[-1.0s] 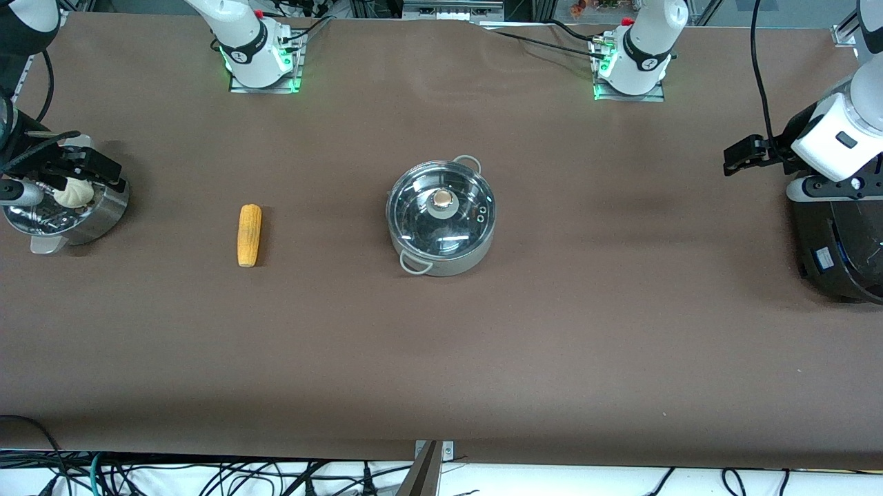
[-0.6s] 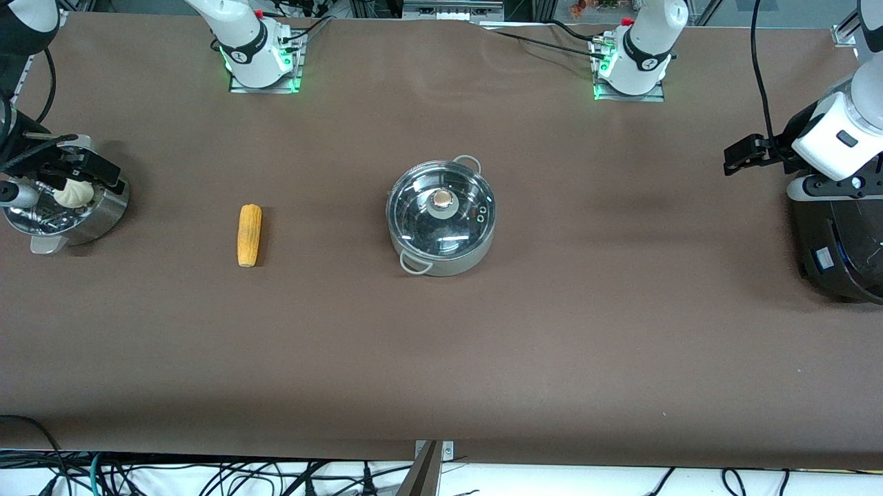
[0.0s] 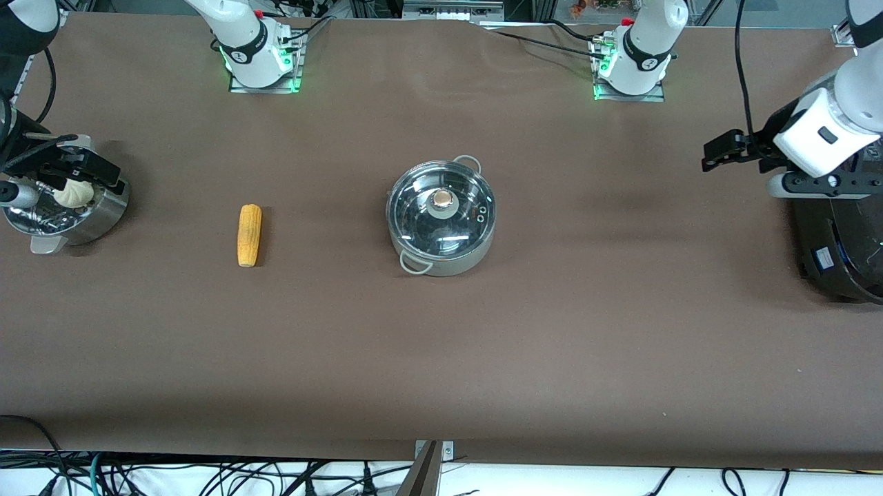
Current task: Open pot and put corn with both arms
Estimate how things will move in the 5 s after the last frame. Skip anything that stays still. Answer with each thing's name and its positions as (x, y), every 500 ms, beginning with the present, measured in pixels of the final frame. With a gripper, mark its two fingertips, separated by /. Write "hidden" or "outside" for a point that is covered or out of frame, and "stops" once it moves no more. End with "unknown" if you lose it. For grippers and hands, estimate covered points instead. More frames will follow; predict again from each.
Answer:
yellow corn cob: (248, 236) (248, 236) (248, 236) (248, 236) (248, 236) (249, 236) (250, 236) (274, 230) (318, 220) (362, 211) (406, 216)
glass pot lid with knob: (441, 208) (441, 208) (441, 208) (441, 208) (441, 208) (447, 212) (457, 221) (505, 229) (586, 238) (661, 246) (648, 244)
robot's left gripper: (706, 166)/(759, 167) (596, 159)/(646, 153) (473, 179)/(517, 170) (430, 198)/(470, 186) (421, 202)/(459, 190) (429, 203)/(451, 196) (431, 203)/(451, 197) (506, 217)/(530, 211) (628, 219)/(652, 218) (658, 237)/(679, 240) (633, 234)/(652, 238)
robot's right gripper: (67, 186)/(119, 190) (67, 186)/(119, 190) (71, 187)/(122, 191) (136, 211)/(180, 213) (190, 237)/(228, 238) (223, 233)/(258, 236) (236, 230)/(266, 233) (239, 236)/(255, 236) (246, 229)/(260, 228) (363, 206)/(377, 205) (438, 213)/(450, 214)

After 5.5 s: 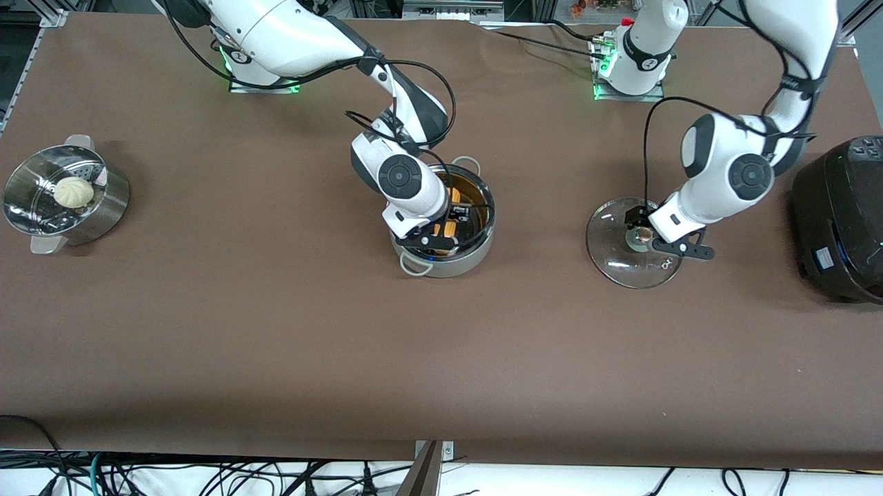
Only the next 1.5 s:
robot's left gripper: (631, 226)/(667, 233) (690, 193)/(739, 200) (752, 159)/(812, 161) (764, 155)/(825, 155)
robot's right gripper: (437, 216)/(456, 218) (426, 220)/(464, 222) (343, 232)/(387, 238) (199, 227)/(252, 234)

